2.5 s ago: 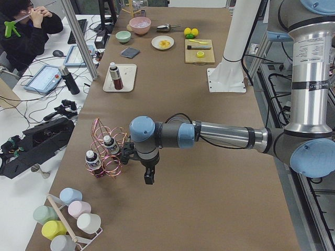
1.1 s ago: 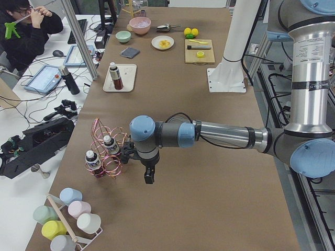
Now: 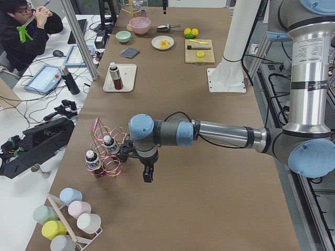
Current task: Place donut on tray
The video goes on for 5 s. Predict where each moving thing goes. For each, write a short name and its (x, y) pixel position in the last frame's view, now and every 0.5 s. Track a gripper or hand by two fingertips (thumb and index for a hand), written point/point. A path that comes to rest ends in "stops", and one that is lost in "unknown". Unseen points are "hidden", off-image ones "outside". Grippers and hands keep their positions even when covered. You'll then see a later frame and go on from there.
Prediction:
white plate with yellow donut: (163, 42) (163, 42) (163, 42) (163, 42) (163, 42) (163, 42) (163, 43) (161, 43) (158, 42) (154, 44) (143, 51)
grabber stick with green handle: (32, 19) (33, 19) (34, 21) (34, 22) (34, 24) (33, 26) (34, 26) (33, 25) stops
right gripper: (164, 14)/(165, 13) (161, 26)/(162, 24) (160, 32)/(162, 30) (161, 35)/(162, 32) (161, 37)/(162, 35) (162, 38)/(163, 35) (164, 39)/(164, 37) (162, 38)/(163, 36) (160, 37)/(161, 35) (156, 38)/(157, 36) (147, 45)/(147, 43)
hand on the right: (43, 10)/(39, 8) (43, 10)/(39, 7) (44, 10)/(39, 8) (44, 12)/(40, 10) (44, 13)/(39, 12) (44, 15)/(39, 16) stops

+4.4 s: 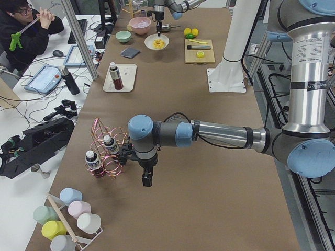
white plate with yellow donut: (157, 42) (146, 49) (135, 57) (128, 63) (123, 68) (121, 71) stops
grabber stick with green handle: (32, 24) (32, 24) (32, 23) (33, 25) (35, 29) (39, 32) (42, 36) (45, 36) (47, 37) stops
right gripper: (159, 36)/(159, 35) (149, 43)/(150, 42) (140, 50)/(140, 49) (133, 55)/(134, 54) (128, 60)/(129, 58) (124, 61)/(127, 59) (123, 59)/(129, 55) (130, 47)/(135, 43) (143, 33)/(146, 30) (157, 22)/(158, 20) outside
hand on the left: (42, 12)/(48, 11) (42, 12)/(48, 11) (42, 12)/(48, 11) (43, 15)/(48, 13) (44, 19)/(49, 17) (46, 23)/(50, 20) (48, 27)/(52, 24) (50, 28)/(54, 25) (52, 29)/(55, 26) stops
hand on the right: (44, 15)/(38, 15) (44, 15)/(37, 15) (44, 15)/(37, 15) (44, 16)/(38, 17) (46, 19)/(40, 20) (48, 23)/(43, 24) (51, 27)/(46, 28) (53, 27)/(47, 29) (55, 28)/(49, 30) (56, 29)/(50, 31) (57, 29)/(52, 30)

